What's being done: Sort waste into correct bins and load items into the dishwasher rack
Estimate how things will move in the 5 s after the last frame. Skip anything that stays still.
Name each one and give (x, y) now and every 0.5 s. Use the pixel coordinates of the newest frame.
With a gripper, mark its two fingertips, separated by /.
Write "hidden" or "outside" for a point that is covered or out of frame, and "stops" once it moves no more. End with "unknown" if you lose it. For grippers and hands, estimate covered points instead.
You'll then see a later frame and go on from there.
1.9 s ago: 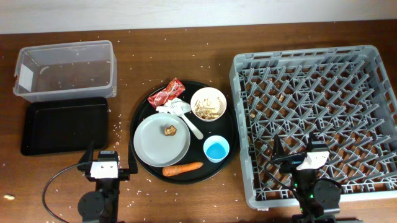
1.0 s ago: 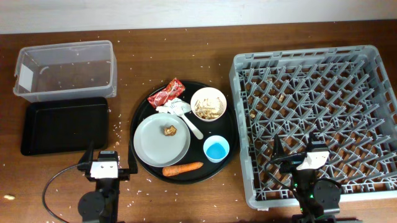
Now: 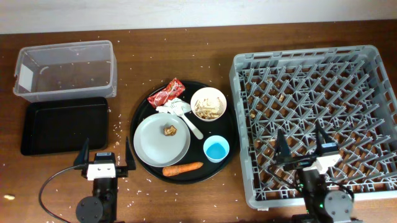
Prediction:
crumpled white napkin: (174, 107) (174, 107) (174, 107) (174, 107) (165, 101) (115, 74) (86, 57) hidden (101, 76) stops
red snack wrapper: (166, 94) (166, 94) (166, 94) (166, 94) (165, 92) (157, 87) (153, 83) (153, 83) (152, 83) (150, 84) (124, 75)
robot's left gripper: (89, 138)/(125, 137) (81, 83)/(120, 87) (126, 77)/(150, 77) (156, 105)/(170, 110) (163, 97)/(163, 97) (122, 51)/(122, 51) (82, 68)/(87, 66) (98, 40)/(129, 44) (142, 67)/(165, 77) (147, 77)/(158, 83) (147, 63)/(147, 63)
robot's right gripper: (281, 129)/(314, 125) (280, 83)/(316, 78) (263, 89)/(293, 85) (262, 93)/(291, 90) stops

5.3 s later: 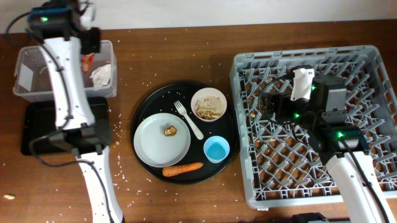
red snack wrapper: (86, 61) (84, 70) stops
pink bowl: (208, 104) (208, 104) (208, 104) (208, 104) (208, 104) (208, 104) (208, 104) (207, 103) (185, 98) (134, 90) (81, 112)
rice and food scraps: (208, 107) (208, 107) (208, 107) (208, 107) (208, 107) (208, 107) (208, 107) hidden hidden (133, 92) (78, 111)
robot's left gripper: (91, 47)/(91, 47) (61, 63)/(92, 59) (96, 50)/(128, 50) (171, 81)/(190, 90) (191, 89)/(206, 98) (214, 100)/(227, 113) (222, 110)/(229, 116) (222, 112)/(223, 113) (216, 101)/(216, 101) (151, 91)/(151, 91) (100, 103)/(100, 103)
robot's right gripper: (263, 96)/(290, 93) (263, 96)/(290, 93) (262, 99)/(291, 96) (262, 99)/(291, 96) (262, 99)/(291, 96) (262, 100)/(291, 97) (263, 104)/(290, 102) stops

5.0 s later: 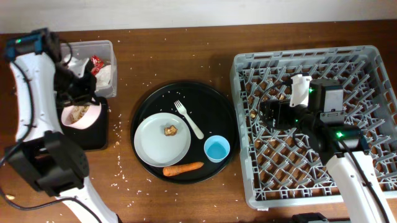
pink bowl: (81, 112) (79, 117) (72, 112) (68, 112) (72, 117) (76, 121) (76, 118) (74, 99) (89, 81) (137, 91) (185, 101)
rice and food scraps: (78, 111) (72, 122) (62, 127) (56, 134) (60, 135) (63, 136) (64, 134) (64, 132) stops
robot's left gripper: (100, 103)/(100, 103) (88, 108)/(88, 108) (70, 102)/(70, 102) (64, 100)/(64, 100) (64, 104)/(64, 104) (69, 112)/(69, 112) (69, 111)/(69, 111) (63, 105)/(63, 105) (122, 63)/(122, 63) (180, 83)/(180, 83) (212, 106)/(212, 106)

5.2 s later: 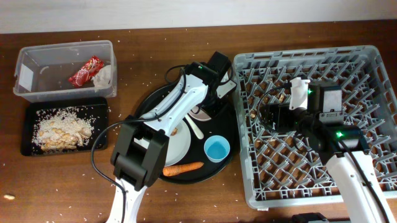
pink bowl: (204, 105) (204, 104) (204, 103) (205, 103) (203, 103) (195, 99) stops
grey plate: (162, 140) (162, 140) (162, 140) (162, 140) (160, 138) (152, 123) (136, 105) (91, 110) (87, 104) (152, 100) (156, 128)
brown food chunk: (170, 131) (170, 131) hidden hidden hidden hidden hidden (78, 115) (81, 127) hidden (81, 127)
robot's left gripper: (210, 107)/(218, 114) (166, 73)/(195, 82) (158, 118)/(183, 122) (186, 139)/(197, 145) (182, 143)/(187, 145) (176, 141)/(176, 141) (159, 109)/(159, 109) (113, 101)/(113, 101) (91, 95)/(91, 95) (163, 103)/(163, 103) (179, 132)/(180, 132)

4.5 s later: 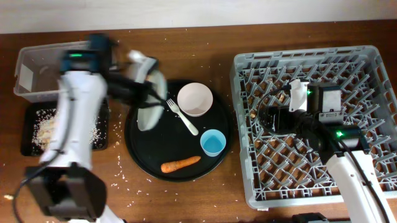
grey plate: (152, 100) (156, 128) (161, 133) stops
blue cup: (213, 142) (213, 142) (213, 142) (213, 142) (213, 142) (213, 143) (207, 127) (188, 88) (175, 67) (172, 61) (172, 57)
robot's left gripper: (163, 103)/(163, 103) (179, 132)/(180, 132) (154, 97)/(179, 100) (119, 92)/(146, 88) (173, 101)/(191, 112) (203, 137)/(212, 147) (209, 135)/(209, 135) (170, 78)/(170, 78) (165, 63)/(165, 63) (164, 57)/(164, 57) (163, 52)/(163, 52)
robot's right gripper: (261, 113)/(290, 111) (262, 113)/(290, 111) (250, 94)/(279, 88) (181, 122)/(203, 108) (260, 93)/(290, 92) (267, 95)/(298, 95) (267, 96)/(298, 96) (214, 68)/(230, 60) (183, 73)/(193, 55) (174, 73)/(184, 55) (177, 66)/(187, 47)

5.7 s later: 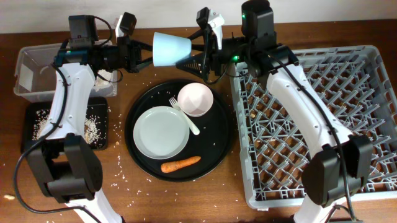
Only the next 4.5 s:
blue cup: (171, 50) (172, 50) (209, 42) (258, 74) (285, 103) (276, 115) (272, 118) (272, 118) hidden hidden
robot's left gripper: (163, 52)/(163, 52) (165, 52)/(165, 52) (168, 54)/(166, 50) (156, 61)/(162, 57) (134, 78)/(145, 74) (132, 79)/(142, 75) (135, 81)/(148, 78) (134, 82)/(148, 79) (132, 81)/(150, 79) (131, 81)/(151, 79)
robot's right gripper: (177, 65)/(181, 45) (176, 62)/(177, 48) (210, 47)/(214, 38) (268, 78)/(284, 77) (281, 106)/(298, 105) (266, 109)/(296, 109) (218, 82)/(240, 77) (208, 93)/(221, 90) (210, 100)/(218, 99) (210, 102)/(213, 101)

